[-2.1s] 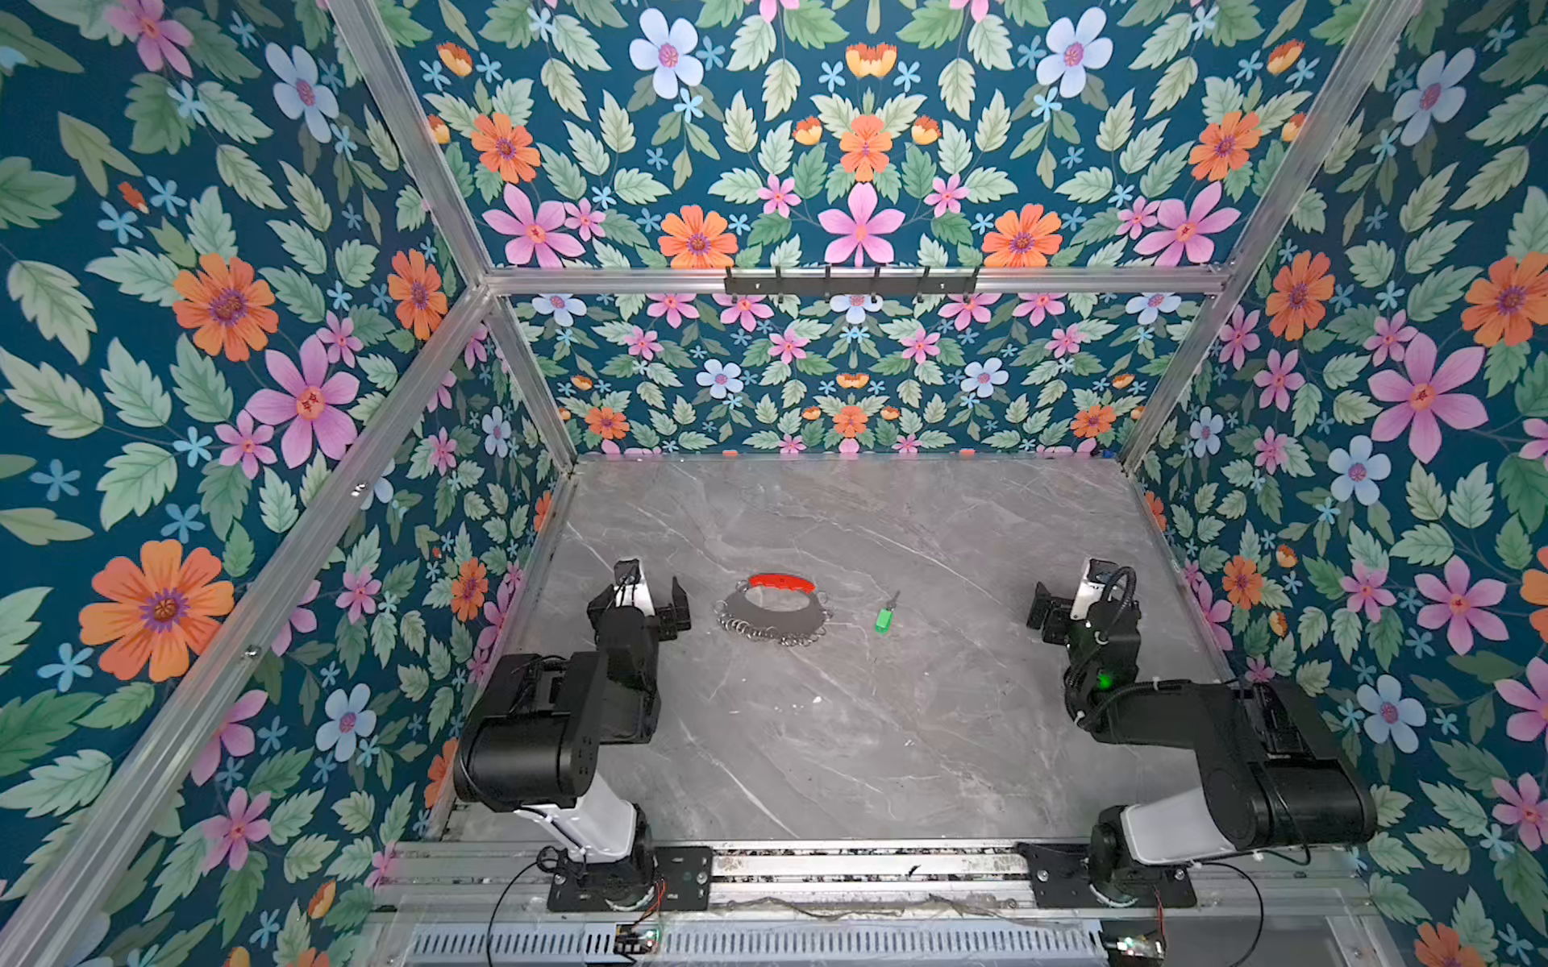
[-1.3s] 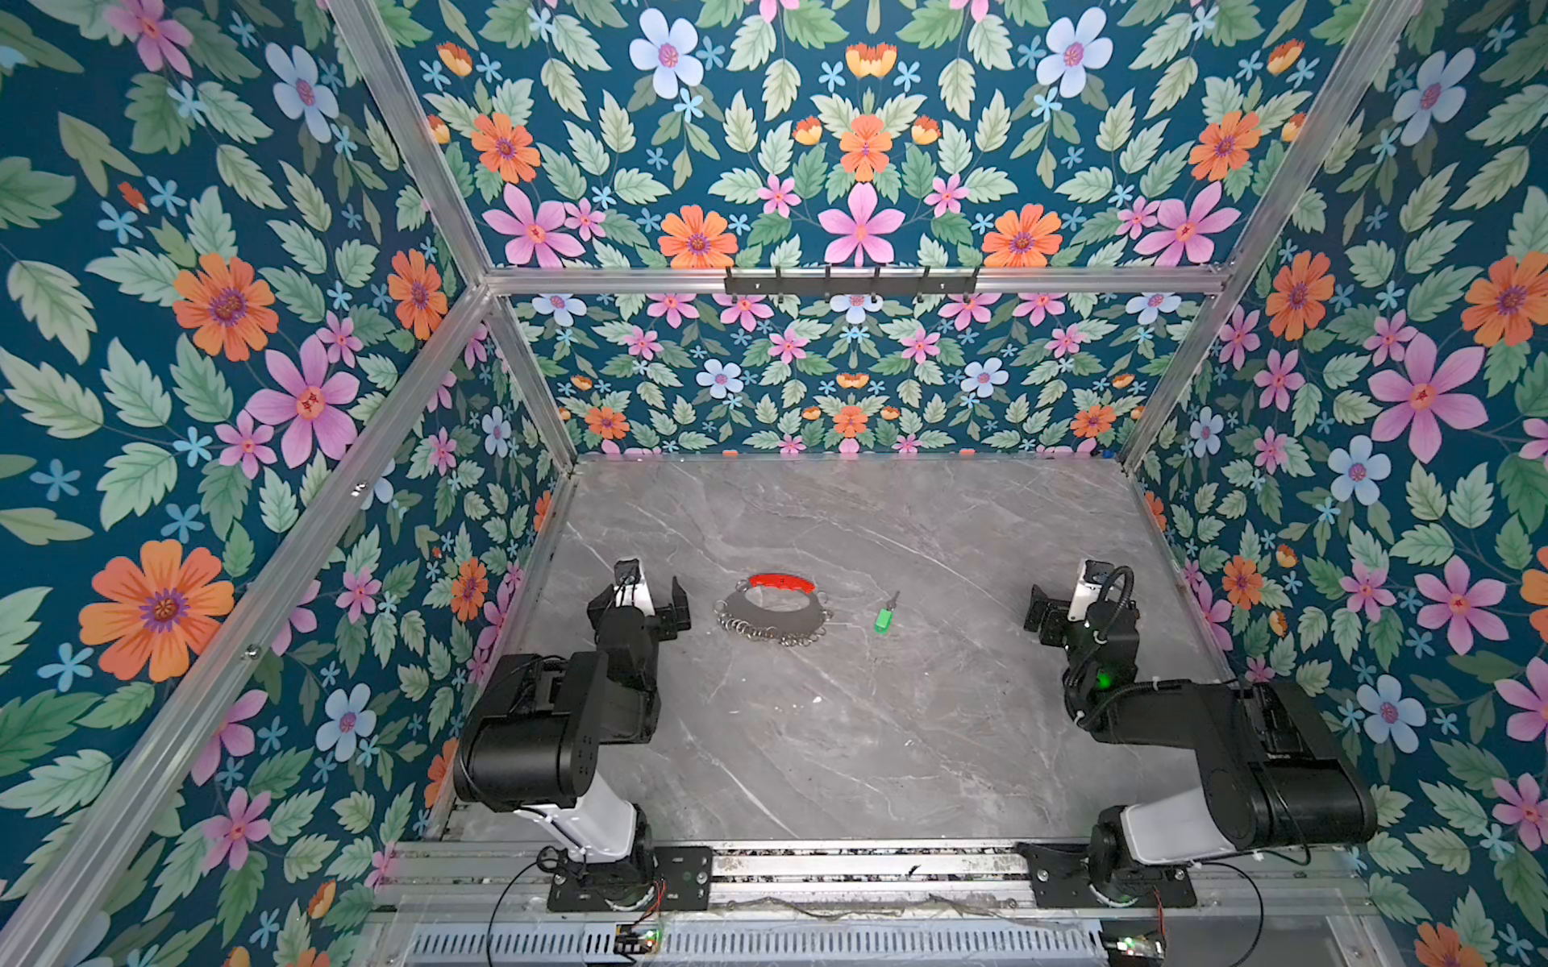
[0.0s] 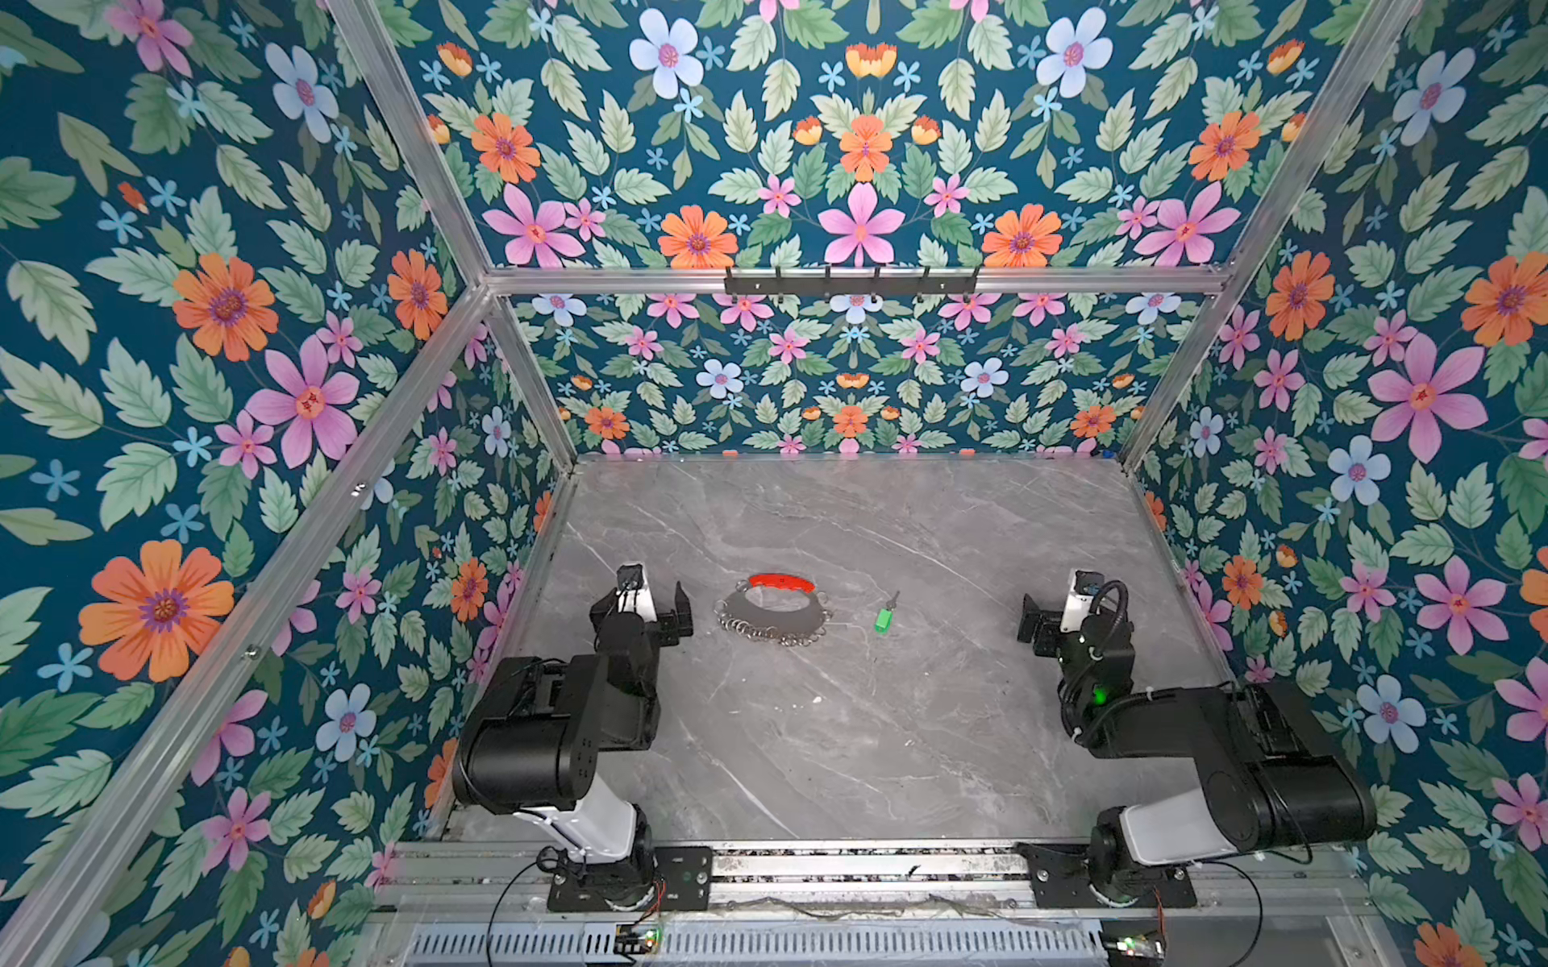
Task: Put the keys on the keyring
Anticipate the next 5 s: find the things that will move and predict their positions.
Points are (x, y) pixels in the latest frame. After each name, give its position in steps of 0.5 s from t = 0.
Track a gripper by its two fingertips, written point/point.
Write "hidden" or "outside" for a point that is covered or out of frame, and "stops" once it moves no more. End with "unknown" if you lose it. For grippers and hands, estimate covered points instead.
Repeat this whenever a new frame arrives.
robot's left gripper: (618, 591)/(676, 587) (617, 534)/(678, 532) (646, 549)/(702, 539) (653, 506)/(702, 488) (765, 525)/(809, 539) (806, 585)/(816, 602) (815, 599)/(819, 609) (822, 599)/(826, 614) (824, 593)/(829, 610) stops
robot's right gripper: (1028, 599)/(1086, 604) (1010, 577)/(1072, 574) (1056, 578)/(1108, 610) (972, 603)/(1017, 617) (962, 596)/(1002, 609) stops

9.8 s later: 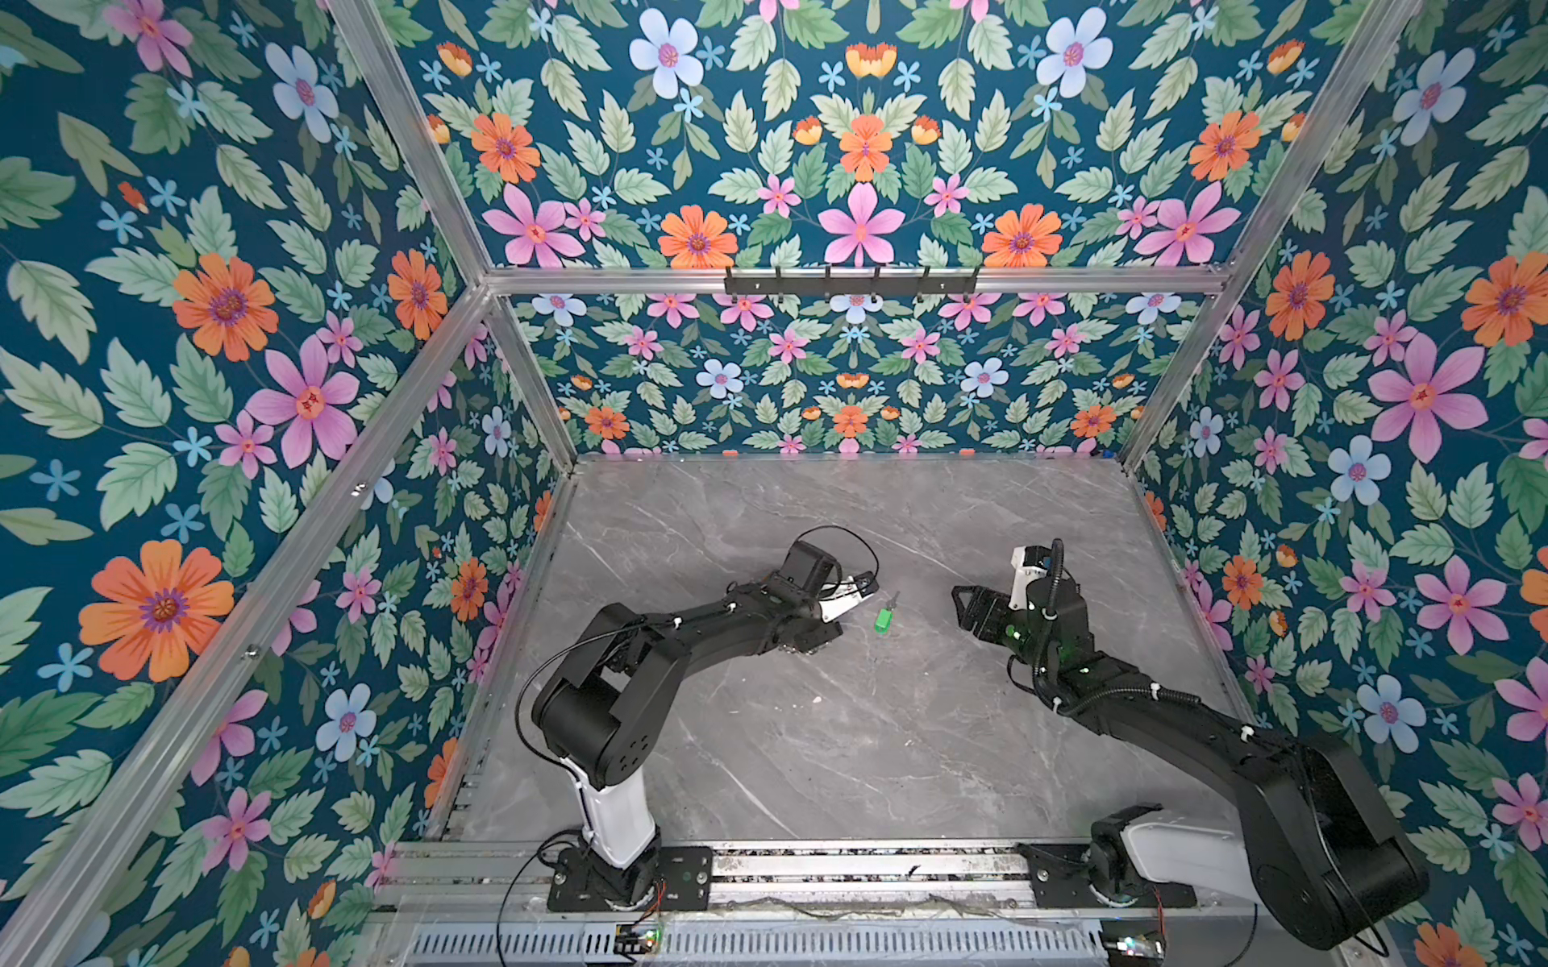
metal keyring plate with red handle: (779, 612) (779, 614) (779, 614) (781, 611) (783, 608) (801, 602) (830, 604) (793, 664) (802, 679) (808, 675) (815, 672)
robot's left gripper: (823, 602)/(834, 630) (831, 611)/(834, 629) (833, 614)/(836, 633) (832, 619)/(834, 637) (831, 627)/(831, 628) (848, 587)/(848, 587) (846, 572)/(846, 572) (824, 633)/(824, 633) (861, 641)/(861, 641) (861, 640)/(867, 645) (813, 592)/(862, 621)
robot's right gripper: (955, 592)/(991, 603) (955, 591)/(991, 602) (954, 591)/(990, 602) (954, 591)/(990, 602) (954, 591)/(990, 602) (953, 591)/(996, 606) (956, 617)/(980, 622) (952, 654)/(976, 663) (934, 651)/(958, 661) (962, 660)/(990, 666) (976, 660)/(1006, 665)

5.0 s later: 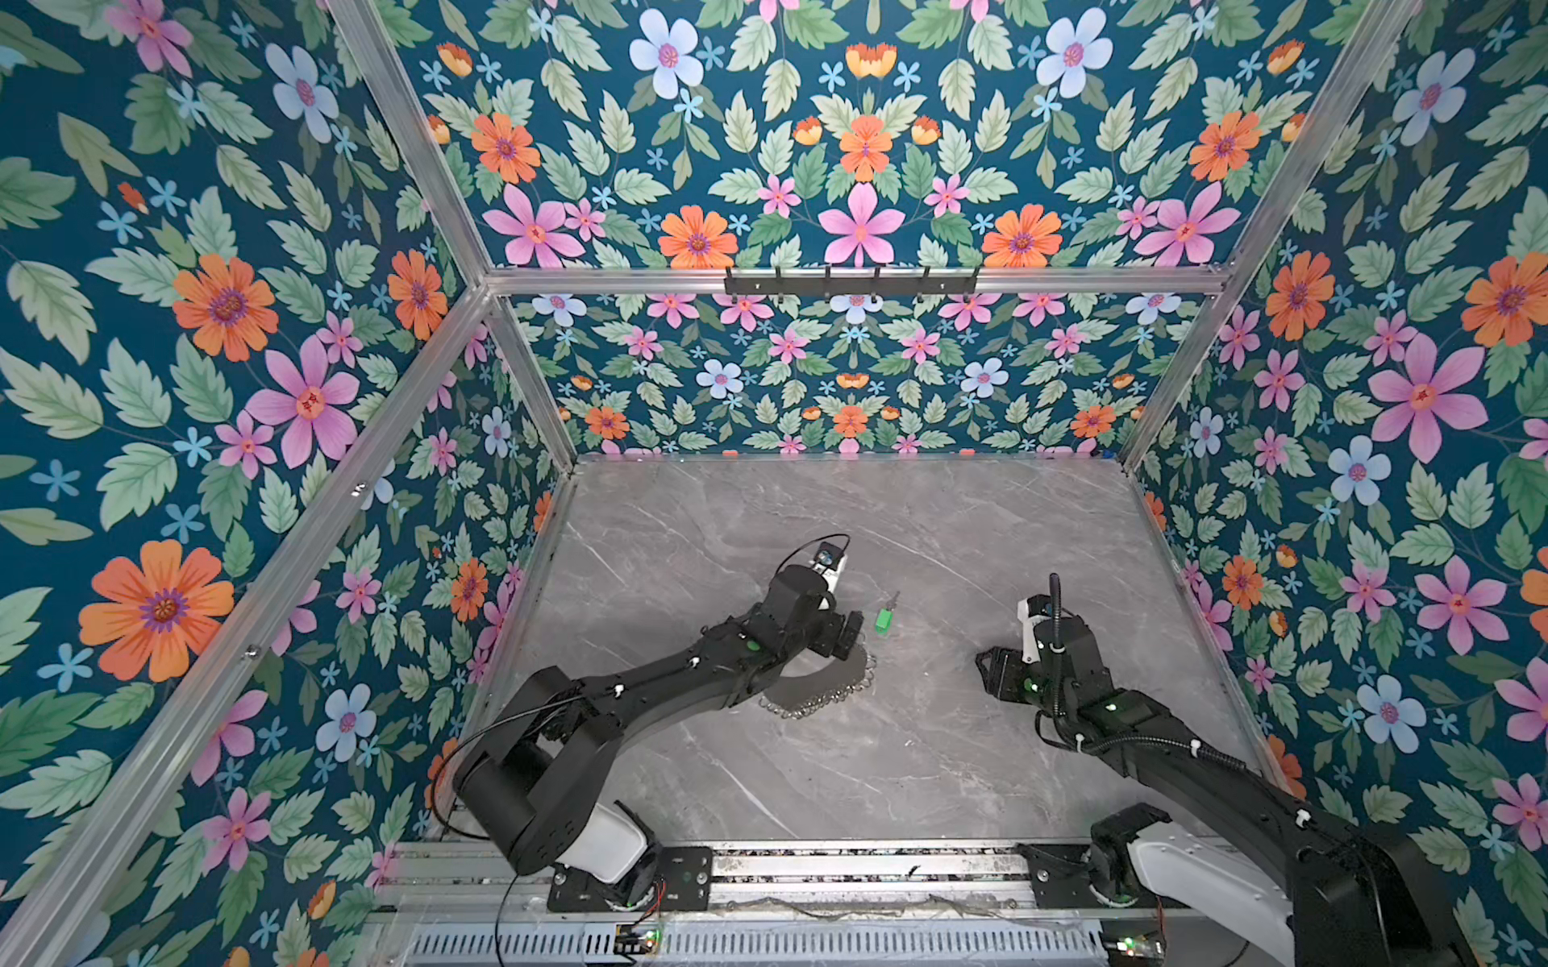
metal keyring plate with red handle: (815, 672) (815, 672) (815, 672) (815, 672) (817, 672) (822, 672) (820, 670) (846, 645) (894, 599) (880, 581) (874, 578)
robot's left gripper: (805, 590)/(856, 616) (815, 631)/(838, 638) (845, 644)/(862, 649) (854, 639)/(868, 643) (854, 644)/(864, 647) (859, 643)/(863, 645) (863, 638)/(863, 638) (874, 618)/(874, 618) (890, 578)/(890, 578) (896, 550)/(896, 550) (892, 538)/(892, 538)
robot's right gripper: (977, 661)/(1006, 666) (984, 660)/(1014, 665) (985, 656)/(1015, 661) (985, 655)/(1015, 660) (982, 656)/(1012, 660) (981, 656)/(1011, 661) (979, 656)/(1009, 661) (969, 627)/(997, 632) (948, 575)/(970, 582) (902, 551)/(921, 555) (910, 546)/(928, 549)

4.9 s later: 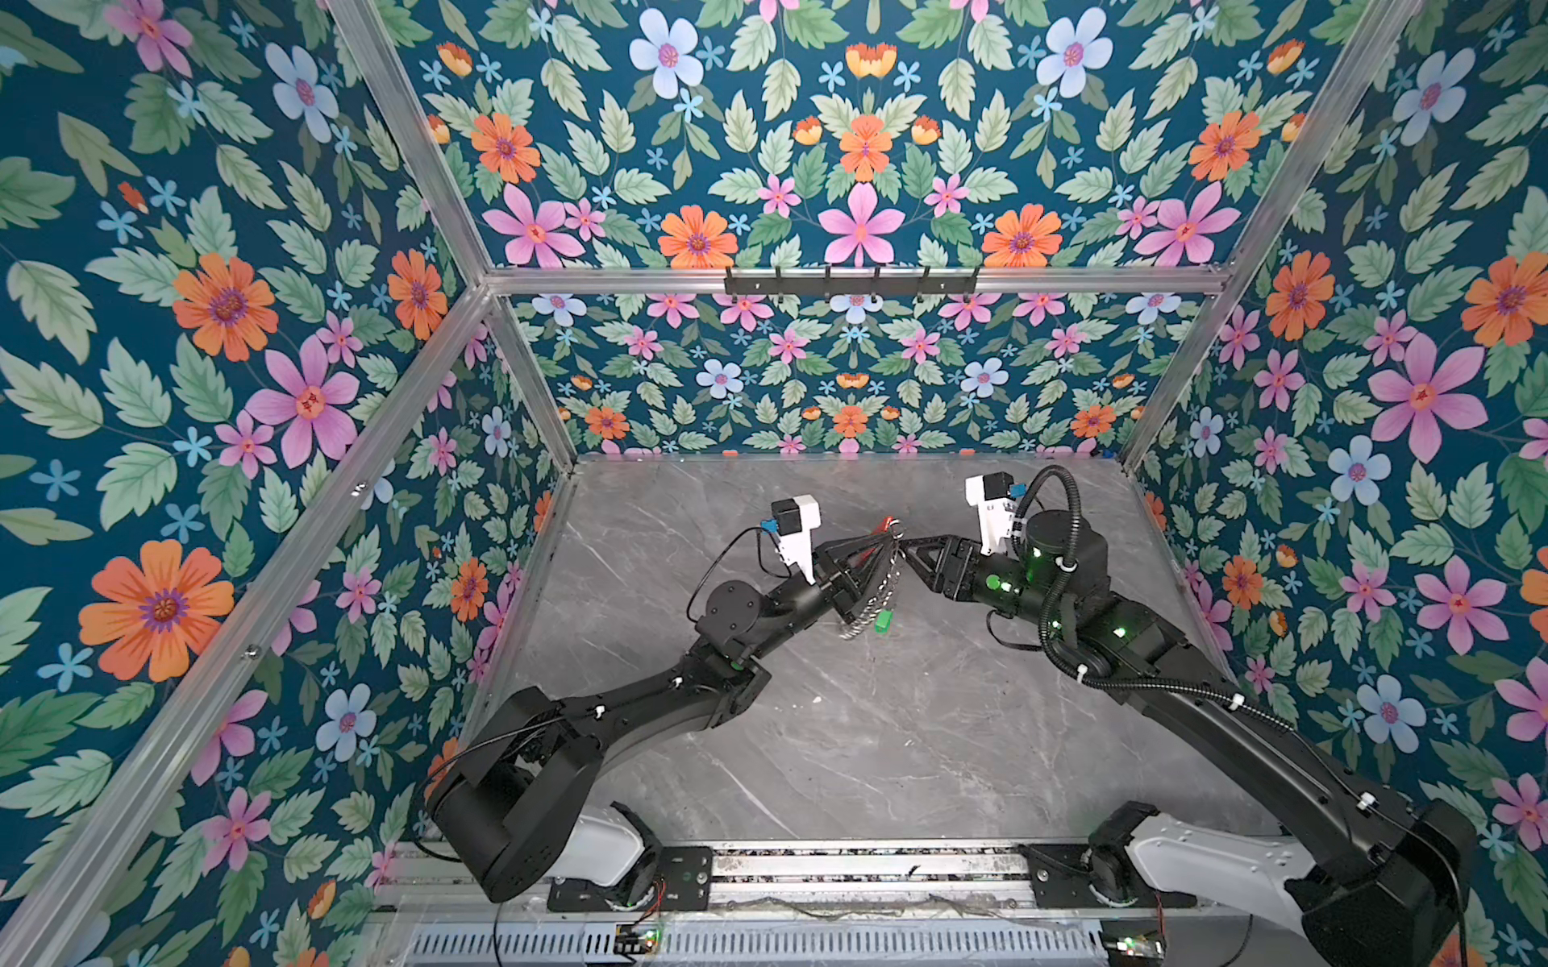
metal keyring plate with red handle: (873, 578) (875, 578) (891, 564) (903, 567) (901, 568) (892, 558) (896, 571) (895, 595) (891, 603) (882, 602) (871, 600)
robot's left gripper: (892, 537)/(892, 537) (896, 540)/(896, 540) (898, 535)/(898, 535) (893, 533)/(893, 533) (897, 530)/(897, 530) (900, 529)/(900, 529) (879, 537)/(886, 543) (836, 556)/(843, 567) (850, 550)/(857, 562) (864, 561)/(868, 568) (868, 568)/(868, 568)
robot's right gripper: (899, 546)/(916, 550) (928, 534)/(941, 534) (905, 531)/(911, 530) (925, 527)/(931, 527) (909, 523)/(914, 522) (905, 520)/(907, 520) (909, 524)/(909, 524) (890, 558)/(890, 557) (891, 573)/(892, 573) (874, 567)/(874, 566) (869, 570)/(869, 569)

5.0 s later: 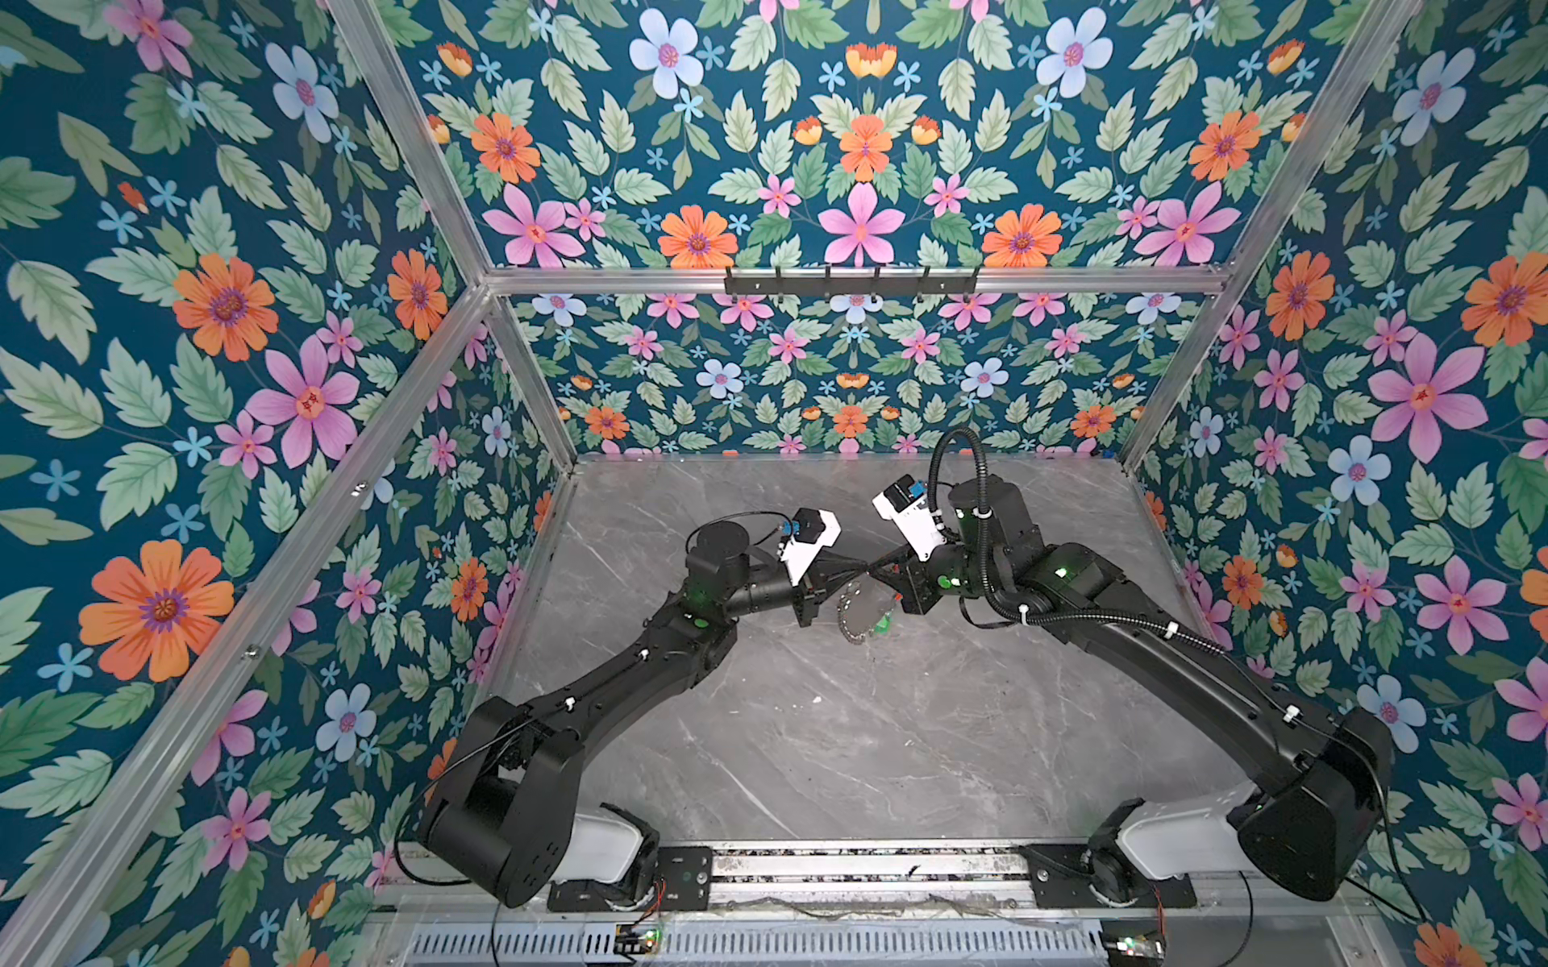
metal keyring plate with red handle: (871, 600) (867, 608) (843, 621) (820, 632) (824, 630) (826, 629) (829, 614) (832, 596) stops
robot's left gripper: (868, 569)/(868, 569) (859, 568)/(863, 576) (822, 571)/(826, 577) (822, 586)/(825, 592) (829, 597)/(830, 597) (825, 595)/(825, 595) (815, 563)/(815, 563) (838, 548)/(838, 548) (834, 544)/(834, 544) (824, 560)/(824, 560) (814, 564)/(814, 564)
robot's right gripper: (869, 570)/(869, 570) (867, 575)/(867, 575) (840, 584)/(840, 584) (824, 590)/(824, 589) (826, 594)/(826, 594) (827, 593)/(827, 592) (844, 577)/(852, 565) (830, 555)/(833, 552) (874, 550)/(884, 545) (919, 628)/(937, 630) (897, 607)/(910, 614)

